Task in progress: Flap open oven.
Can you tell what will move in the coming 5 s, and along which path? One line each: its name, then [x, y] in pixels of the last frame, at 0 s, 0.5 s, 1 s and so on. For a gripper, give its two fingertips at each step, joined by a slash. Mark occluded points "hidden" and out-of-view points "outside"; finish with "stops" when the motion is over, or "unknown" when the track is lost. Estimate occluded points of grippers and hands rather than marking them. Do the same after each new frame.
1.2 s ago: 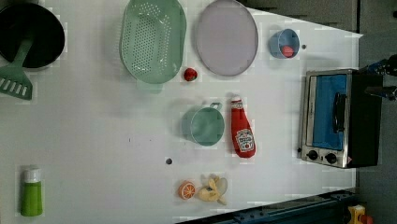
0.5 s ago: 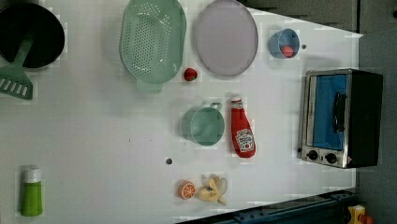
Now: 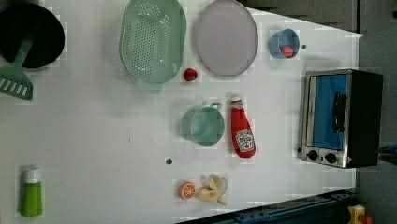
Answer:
blue oven door with black handle: [329, 112] [329, 112] [329, 112] [329, 112] [329, 112] [329, 112] [324, 112] [310, 111] [298, 110] stops
robot gripper: [378, 150]/[380, 156] [367, 131]/[368, 135] [359, 117]/[359, 121] [349, 117]/[349, 121] [342, 116]/[342, 120] [339, 115]/[339, 119] [328, 113]/[328, 117] [302, 110]/[302, 114] [283, 113]/[283, 117] [278, 105]/[278, 111] [298, 90]/[298, 98]

